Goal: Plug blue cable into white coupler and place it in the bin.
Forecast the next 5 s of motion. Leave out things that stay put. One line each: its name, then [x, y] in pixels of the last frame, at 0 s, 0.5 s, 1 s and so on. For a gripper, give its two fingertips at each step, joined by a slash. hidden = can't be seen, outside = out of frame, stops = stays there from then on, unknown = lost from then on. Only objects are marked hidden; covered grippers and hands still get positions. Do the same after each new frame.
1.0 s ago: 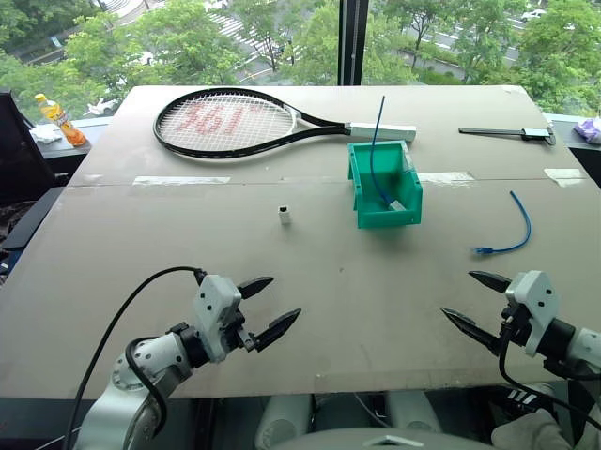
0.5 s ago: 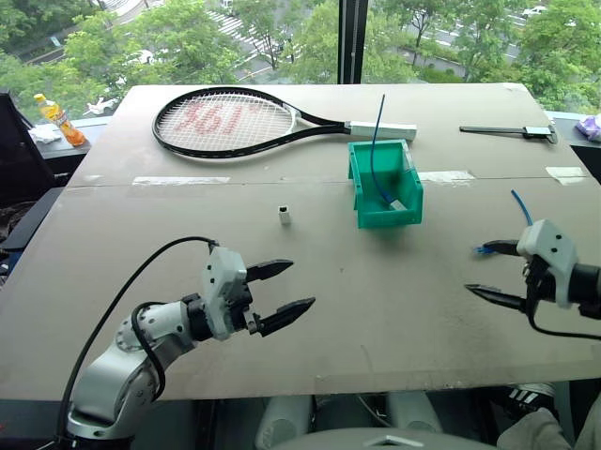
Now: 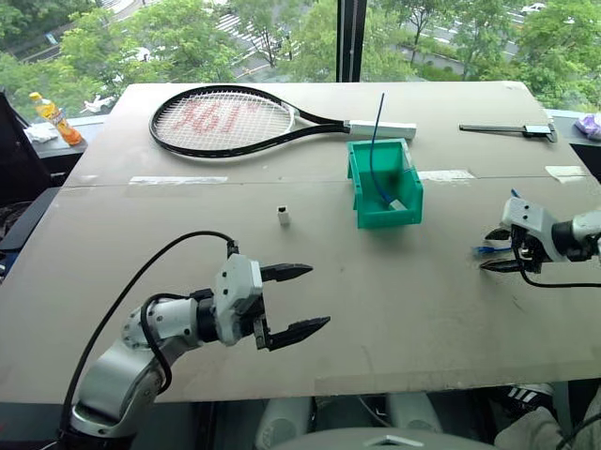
blue network cable: [515, 233] [512, 233] [424, 247] [407, 249] [407, 249] [408, 249] [468, 197] [458, 189] [449, 191] [446, 189] [442, 194]
left gripper: [313, 268]/[331, 318] [309, 272]/[329, 321] [292, 273]/[314, 318] [314, 256]/[330, 298] [343, 251]/[353, 282] [363, 268]/[366, 275] [401, 226]/[402, 234] [393, 213]/[395, 224] [374, 207]/[381, 226] [338, 188]/[357, 228] [267, 201]/[288, 228]
right gripper: [485, 238]/[479, 266] [477, 248]/[475, 256] [384, 248]/[386, 272] [407, 249]/[401, 292] [449, 258]/[427, 303] [464, 258]/[431, 299] [448, 245]/[414, 247] [412, 217]/[408, 220] [401, 213]/[396, 217] [397, 212]/[394, 217] [396, 217]/[393, 222]

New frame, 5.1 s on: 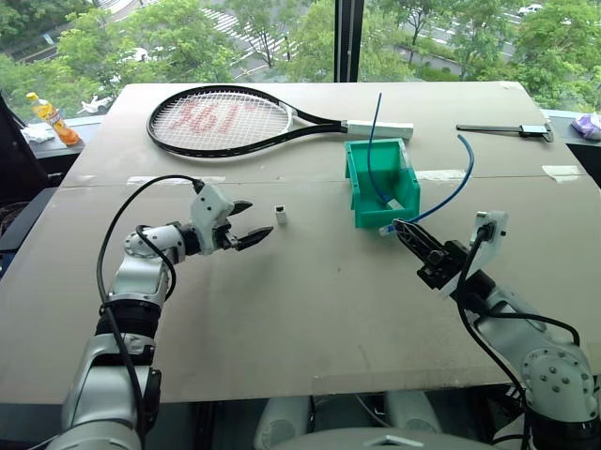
blue network cable: [441, 195] [448, 202] [431, 189] [372, 187] [328, 196] [312, 206] [302, 218] [302, 188] [308, 103] [344, 136] [348, 153]
white coupler: [284, 215] [277, 214] [321, 242] [339, 260] [339, 260] [339, 260] [338, 261] [344, 235] [361, 168] [380, 186] [378, 190]
blue cable with attached white coupler: [378, 161] [378, 161] [378, 161] [378, 161] [378, 161] [378, 161] [378, 161] [378, 161] [378, 161] [374, 163] [359, 171]
left gripper: [253, 204]/[273, 228] [283, 212]/[287, 219] [327, 240]/[332, 250] [344, 258]/[349, 268] [344, 258]/[348, 268] [344, 258]/[348, 268] [343, 260]/[348, 270] [350, 235]/[354, 244] [369, 172]/[373, 176] [383, 173]/[388, 178] [333, 181]/[345, 190]
right gripper: [396, 218]/[393, 223] [401, 227]/[397, 232] [394, 232]/[390, 236] [365, 237]/[361, 244] [341, 239]/[338, 248] [339, 242]/[337, 251] [337, 246]/[335, 257] [365, 241]/[353, 261] [440, 223]/[405, 261] [468, 236]/[423, 264] [467, 232]/[425, 262]

